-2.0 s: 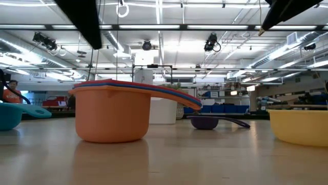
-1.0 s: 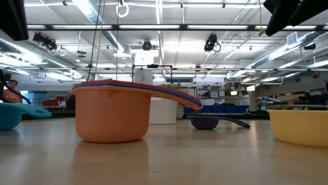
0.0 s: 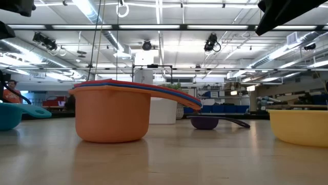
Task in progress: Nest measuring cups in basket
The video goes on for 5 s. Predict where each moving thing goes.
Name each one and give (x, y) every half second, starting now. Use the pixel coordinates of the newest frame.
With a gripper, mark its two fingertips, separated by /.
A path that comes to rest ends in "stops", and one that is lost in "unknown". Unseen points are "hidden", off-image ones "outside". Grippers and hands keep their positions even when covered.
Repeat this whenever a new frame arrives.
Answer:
teal measuring cup: (9, 115) (9, 115) (10, 114) (15, 104) (59, 64) (117, 51) (129, 68) (125, 87) (123, 94) stops
robot's left gripper: outside outside outside outside (55, 60)/(54, 59) (141, 30)/(142, 28) (129, 68)/(130, 66) (124, 68)/(129, 53) (144, 59)/(146, 50) (210, 23)/(211, 17) (227, 53)/(231, 50)
robot's right gripper: (276, 25)/(258, 34) (280, 19)/(260, 30) (283, 15)/(261, 27) (283, 14)/(261, 27) (283, 14)/(261, 26) (285, 14)/(261, 26) (285, 14)/(261, 26) outside/(267, 20) (316, 14)/(276, 38) outside/(307, 74) outside

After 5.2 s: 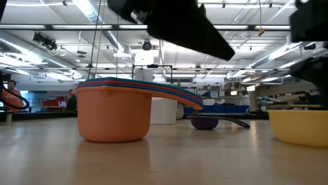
yellow measuring cup: (310, 127) (241, 123) (241, 123) (241, 123) (240, 123) (239, 123) (240, 119) (249, 100) (239, 72) (194, 39) (129, 42)
robot's left gripper: (232, 55)/(233, 53) (233, 58)/(233, 58) (233, 66)/(238, 64) (232, 94)/(234, 99) (209, 116)/(206, 127) (226, 112)/(224, 120) (228, 119)/(228, 120) (243, 107)/(243, 107) (246, 63)/(246, 63) (188, 19)/(189, 19) (131, 35)/(132, 35)
robot's right gripper: outside (262, 119)/(242, 112) (300, 81)/(276, 81) (327, 55)/(297, 60) outside/(301, 64) outside/(300, 64) outside/(300, 63) outside/(299, 61) outside/(300, 63) (315, 53)/(289, 52) (324, 40)/(290, 44)

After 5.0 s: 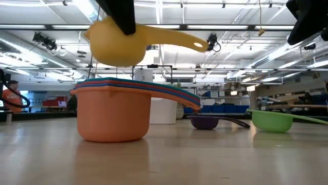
yellow measuring cup: (129, 42) (125, 82) (125, 87) (125, 91) stops
robot's left gripper: (131, 35)/(132, 35) (129, 83)/(130, 83) (127, 66)/(136, 65) (142, 56)/(145, 59) (194, 64)/(196, 67) (191, 73)/(190, 77) (163, 98)/(158, 105) (156, 79)/(152, 84) (131, 68)/(123, 71) (99, 63)/(89, 64) (81, 59)/(68, 59)
robot's right gripper: (324, 40)/(290, 44) outside/(305, 38) outside/(304, 37) outside/(296, 38) (313, 48)/(283, 57) (295, 65)/(277, 67) (270, 76)/(261, 79) (255, 82)/(248, 85) (256, 101)/(254, 99) (275, 109)/(272, 105) (291, 101)/(278, 94)

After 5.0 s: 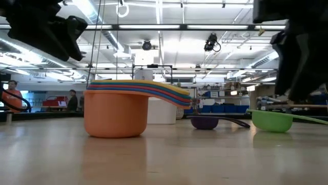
green measuring cup: (277, 120) (277, 120) (277, 120) (276, 120) (277, 120) (277, 120) (267, 113) (241, 93) (215, 74) (191, 60) (170, 56)
robot's left gripper: (81, 59)/(68, 59) (70, 51)/(56, 49) (68, 48)/(56, 44) (65, 57)/(52, 53) (66, 54)/(53, 51) (65, 55)/(51, 51) (65, 55)/(51, 51) (65, 55)/(51, 51) (65, 54)/(51, 50) (66, 54)/(53, 50) (55, 63)/(36, 57)
robot's right gripper: (291, 101)/(278, 94) (281, 124)/(272, 112) (275, 124)/(270, 115) (275, 120)/(272, 115) (298, 103)/(304, 100) (312, 124)/(321, 117) (304, 137)/(308, 132) (300, 131)/(295, 125) (268, 116)/(264, 114) (202, 63)/(205, 69) (156, 48)/(167, 56)

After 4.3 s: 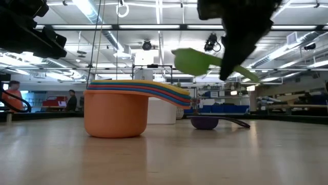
orange measuring cup: (120, 112) (120, 112) (120, 112) (120, 112) (125, 112) (153, 112) (192, 113) (199, 112) stops
blue measuring cup: (121, 105) (121, 105) (121, 105) (121, 105) (127, 105) (155, 105) (194, 105) (201, 105) stops
red measuring cup: (122, 100) (122, 100) (122, 100) (122, 100) (128, 101) (156, 101) (195, 100) (203, 100) stops
teal measuring cup: (124, 96) (124, 96) (124, 96) (124, 96) (129, 96) (157, 96) (197, 95) (204, 94) stops
yellow measuring cup: (125, 91) (125, 91) (125, 91) (125, 91) (130, 91) (158, 91) (198, 90) (206, 89) stops
green measuring cup: (200, 62) (179, 58) (158, 53) (136, 48) (136, 48) (147, 49) (187, 56) (204, 63) (210, 69) (211, 80) (210, 81)
robot's left gripper: (65, 54)/(52, 50) (62, 55)/(48, 50) (61, 73)/(27, 63) (81, 92)/(54, 83) (98, 118)/(70, 115) (131, 126)/(119, 127) (161, 124)/(167, 123) (162, 120)/(168, 122) (158, 124)/(158, 134) (154, 123)/(150, 133) (150, 104)/(141, 109)
robot's right gripper: (223, 77)/(223, 80) (177, 54)/(185, 60) (146, 54)/(159, 62) (155, 59)/(164, 66) (159, 61)/(166, 66) (170, 61)/(176, 68) (221, 60)/(222, 66) (235, 70)/(240, 74) (221, 74)/(237, 83) (244, 78)/(245, 81) (259, 80)/(235, 79)

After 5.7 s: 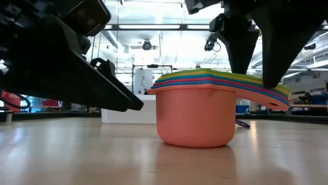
orange measuring cup: (201, 114) (201, 114) (201, 114) (213, 113) (226, 108) (243, 111) stops
blue measuring cup: (202, 105) (202, 105) (202, 105) (215, 105) (226, 102) (244, 104) stops
red measuring cup: (204, 100) (204, 100) (204, 100) (216, 99) (226, 97) (245, 100) stops
teal measuring cup: (206, 94) (206, 94) (206, 94) (217, 94) (226, 92) (246, 96) stops
yellow measuring cup: (207, 88) (207, 88) (207, 88) (218, 89) (226, 88) (247, 91) stops
green measuring cup: (209, 82) (209, 82) (209, 82) (219, 83) (227, 83) (248, 87) stops
robot's left gripper: (142, 107)/(130, 106) (142, 108)/(128, 107) (138, 108)/(121, 106) (138, 109)/(121, 108) (135, 111)/(116, 111) (136, 110)/(118, 110) (142, 92)/(130, 83) (159, 82)/(158, 80) (164, 89)/(167, 89) (161, 93)/(165, 96) (162, 94)/(166, 101)
robot's right gripper: (271, 87)/(240, 81) (274, 102)/(242, 93) (263, 108)/(241, 104) (274, 108)/(256, 105) (274, 97)/(259, 94) (294, 107)/(277, 103) (308, 98)/(283, 96) (267, 55)/(254, 60) (250, 96)/(238, 94) (240, 109)/(224, 105) (237, 124)/(221, 118)

